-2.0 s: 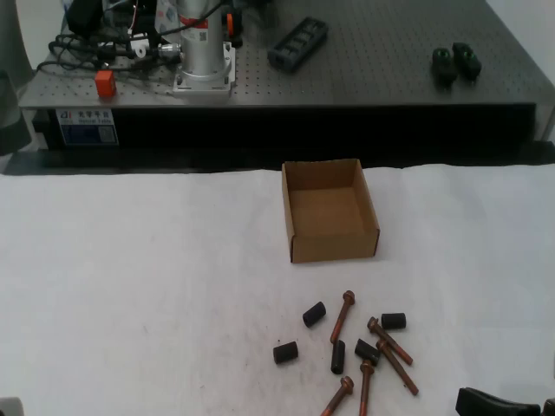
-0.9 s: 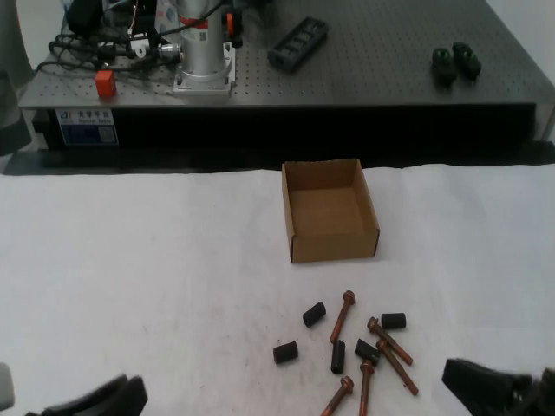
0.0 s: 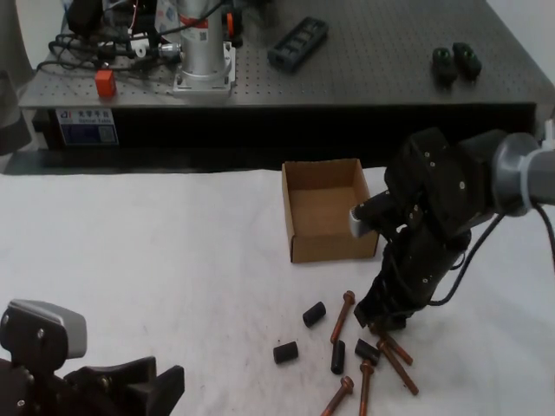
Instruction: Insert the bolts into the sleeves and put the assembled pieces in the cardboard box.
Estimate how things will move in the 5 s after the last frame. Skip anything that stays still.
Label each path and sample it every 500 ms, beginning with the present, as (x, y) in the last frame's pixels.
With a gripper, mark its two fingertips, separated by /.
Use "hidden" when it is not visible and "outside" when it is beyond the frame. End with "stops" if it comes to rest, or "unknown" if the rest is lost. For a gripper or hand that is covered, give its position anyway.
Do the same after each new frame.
rusty bolt: (389, 341) (389, 341) (390, 342) (395, 320) (412, 283) (444, 313) (456, 324) (413, 296) (367, 232) (355, 224) (352, 226)
black sleeve: (285, 353) (285, 353) (285, 353) (285, 353) (285, 353) (285, 353) hidden (289, 314) (329, 291) (341, 293) (343, 298)
black sleeve: (394, 322) (394, 322) hidden hidden (393, 303) stops
left gripper: (152, 360)/(180, 369) (152, 360)/(180, 369) (158, 365)/(186, 376) (177, 358)/(204, 372) (217, 340)/(241, 359) (255, 348)/(274, 362) (270, 360)/(284, 371) (280, 327)/(289, 333) (328, 296)/(336, 310) (343, 298)/(351, 315) (345, 304)/(353, 320)
right gripper: (372, 330)/(391, 319) (379, 337)/(399, 326) (381, 341)/(396, 333) (389, 320)/(400, 314) (406, 278)/(417, 271) (432, 302)/(442, 291) (442, 311)/(452, 298) (403, 284)/(411, 270) (360, 218)/(369, 203) (347, 210)/(358, 194) (345, 211)/(355, 196)

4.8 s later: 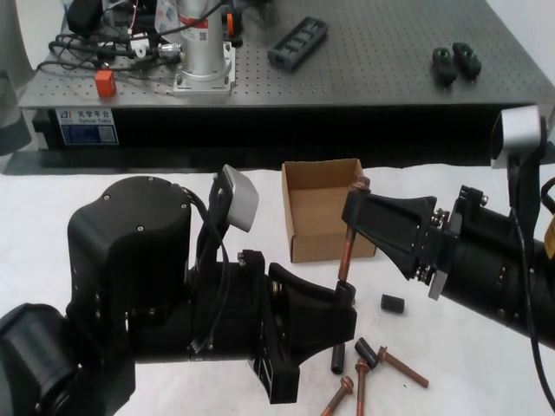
rusty bolt: (352, 229) (352, 222) (350, 233) (348, 231) (346, 154) (310, 59) (309, 100) (336, 179) (352, 211) (352, 217) (351, 217)
black sleeve: (343, 299) (343, 298) (340, 297) (336, 281) (328, 205) (301, 103) (308, 120) (335, 181) (353, 207) (352, 216) (351, 216)
left gripper: (345, 304)/(353, 321) (344, 304)/(352, 320) (342, 302)/(350, 319) (337, 285)/(345, 301) (329, 204)/(337, 219) (303, 101)/(314, 116) (306, 121)/(317, 131) (330, 183)/(341, 187) (345, 208)/(358, 210) (322, 205)/(348, 210) (267, 186)/(292, 195)
right gripper: (344, 214)/(355, 198) (345, 207)/(355, 192) (343, 220)/(353, 204) (349, 228)/(359, 212) (392, 192)/(404, 173) (417, 178)/(429, 157) (419, 201)/(428, 180) (449, 205)/(458, 186) (488, 209)/(497, 190) (461, 299)/(471, 286) (405, 372)/(429, 365)

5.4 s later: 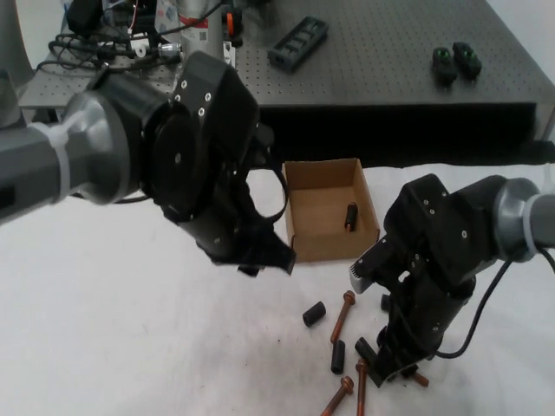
rusty bolt: (402, 367) (414, 349) (469, 323) (487, 342) (464, 285) (412, 194) (384, 196) (381, 211) (362, 196) (336, 170) (336, 195)
black sleeve: (314, 314) (314, 314) (314, 314) (314, 314) (313, 296) (334, 271) (366, 269) (368, 259) (354, 222) (336, 171) (337, 190)
left gripper: (238, 259)/(255, 272) (258, 281)/(281, 283) (298, 313)/(317, 323) (308, 314)/(322, 325) (307, 299)/(317, 307) (331, 273)/(339, 284) (369, 266)/(375, 283) (370, 257)/(378, 272) (354, 221)/(363, 232) (332, 172)/(343, 176) (331, 191)/(344, 193)
right gripper: (392, 375)/(409, 367) (408, 350)/(420, 344) (457, 313)/(468, 302) (472, 329)/(482, 316) (451, 274)/(461, 260) (403, 185)/(413, 170) (376, 184)/(386, 167) (370, 203)/(381, 183) (404, 193)/(414, 172) (472, 206)/(479, 187) (478, 287)/(485, 270)

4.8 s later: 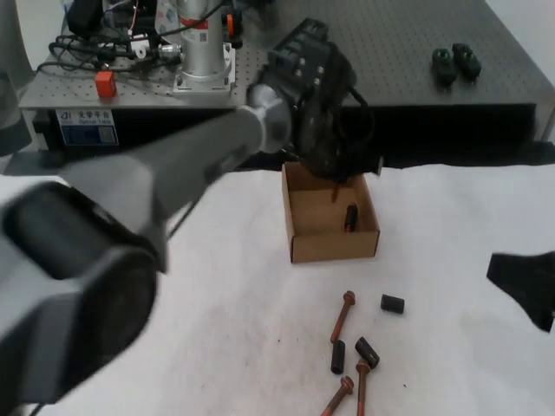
rusty bolt: (336, 180) (336, 217) (335, 217) (335, 217) (335, 217) hidden hidden (335, 217) stops
rusty bolt: (343, 316) (343, 316) (343, 316) (343, 316) (343, 316) (341, 314) (339, 311) (336, 203) (347, 166) (354, 171) (355, 169)
black sleeve: (337, 174) (336, 214) (336, 214) (336, 214) (336, 214) hidden hidden (336, 214) stops
black sleeve: (393, 303) (393, 303) (393, 303) (393, 306) (428, 276) hidden hidden (410, 283) (373, 252) (352, 234) (351, 232)
left gripper: (332, 177)/(343, 179) (330, 211)/(346, 214) (283, 133)/(308, 140) (258, 183)/(278, 190) (319, 256)/(340, 264) (326, 277)/(342, 285) (333, 298)/(345, 305) (332, 190)/(343, 197) (347, 144)/(355, 152) (357, 145)/(363, 155) (359, 142)/(365, 153)
right gripper: (488, 274)/(496, 257) (462, 306)/(467, 289) (391, 299)/(412, 292) (388, 317)/(400, 314) (425, 283)/(436, 283) (453, 279)/(464, 276) (481, 275)/(491, 269) (431, 286)/(438, 271) (365, 260)/(372, 244) (343, 243)/(351, 226) (342, 242)/(349, 225)

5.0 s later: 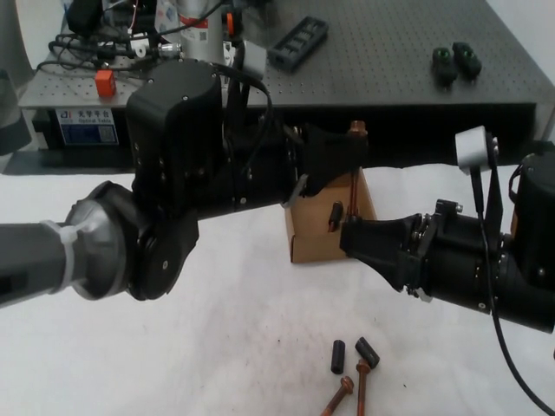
rusty bolt: (355, 169) (357, 163) (360, 172) (354, 171) (348, 170) (332, 204) (324, 211) (324, 211) hidden (324, 211) (324, 211)
rusty bolt: (336, 400) (336, 400) (336, 400) (336, 400) (336, 400) (336, 400) (334, 400) (317, 388) (296, 369) hidden hidden
black sleeve: (351, 232) (352, 227) (358, 192) (353, 179) (347, 166) (328, 202) (317, 212) (317, 212) hidden (317, 212) (317, 212)
left gripper: (359, 142)/(365, 153) (361, 138)/(367, 148) (368, 147)/(373, 158) (348, 209)/(361, 231) (328, 271)/(350, 304) (336, 356)/(350, 388) (329, 400)/(345, 409) (316, 386)/(326, 393) (295, 366)/(305, 373) outside outside
right gripper: (342, 242)/(349, 225) (342, 237)/(349, 221) (347, 203)/(356, 186) (343, 189)/(353, 178) (340, 176)/(350, 170) (334, 180)/(349, 176) (350, 114)/(370, 110) (373, 130)/(395, 123) (380, 275)/(402, 266) (369, 344)/(391, 334) (369, 350)/(387, 342)

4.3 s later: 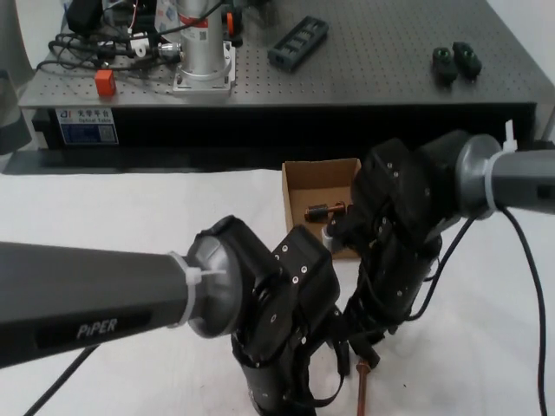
rusty bolt: hidden hidden hidden hidden (335, 257) (346, 241) (348, 220) (344, 208) (344, 210) (356, 179) (355, 166)
rusty bolt: (362, 390) (363, 396) (364, 401) (365, 406) stops
black sleeve: (367, 352) (367, 351) (368, 351) (367, 344) (385, 318) (366, 307) (343, 296) (344, 274) (346, 247) (358, 181) (357, 157)
left gripper: outside outside outside outside (340, 233)/(347, 244) (351, 219)/(358, 229) (352, 197)/(359, 206) (347, 184)/(354, 193) (349, 185)/(355, 194) (352, 211)/(360, 224) (343, 249)/(352, 264)
right gripper: (369, 341)/(392, 330) (369, 348)/(388, 339) (369, 354)/(385, 348) (366, 353)/(379, 349) (380, 335)/(390, 325) (359, 332)/(366, 317) (335, 322)/(342, 308) (335, 298)/(342, 283) (336, 271)/(343, 255) (347, 203)/(356, 190) (353, 194)/(365, 183)

